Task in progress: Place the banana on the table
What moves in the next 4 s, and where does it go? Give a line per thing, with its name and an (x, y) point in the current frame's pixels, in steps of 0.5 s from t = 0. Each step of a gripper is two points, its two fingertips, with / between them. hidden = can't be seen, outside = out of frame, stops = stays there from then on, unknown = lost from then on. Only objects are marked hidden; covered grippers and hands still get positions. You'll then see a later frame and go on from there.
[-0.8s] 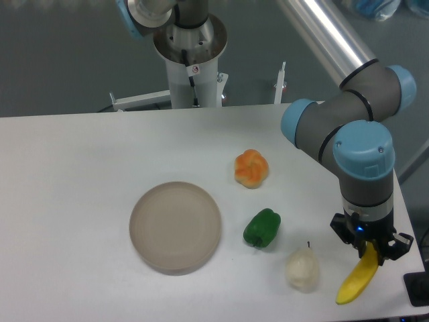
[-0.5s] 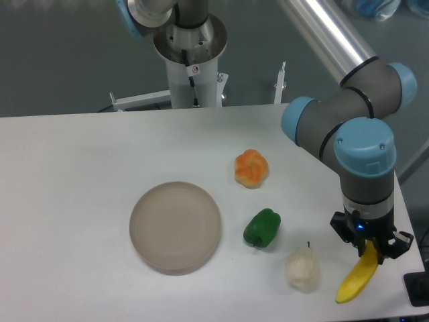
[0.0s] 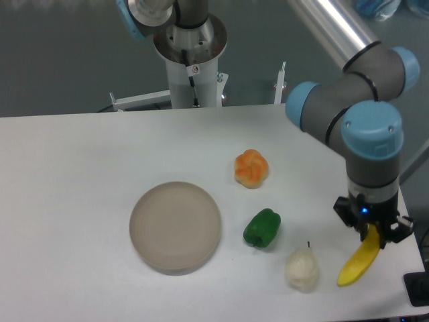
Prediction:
yellow banana: (363, 248) (375, 202) (359, 193) (342, 184) (333, 187) (329, 189) stops
gripper: (380, 251)/(365, 246) (393, 202)/(380, 196) (382, 180)/(372, 173) (356, 186)/(345, 180) (342, 188)/(332, 183) (341, 189)/(331, 184) (343, 190)/(327, 183) (366, 195)/(331, 181) (364, 223)/(325, 204)

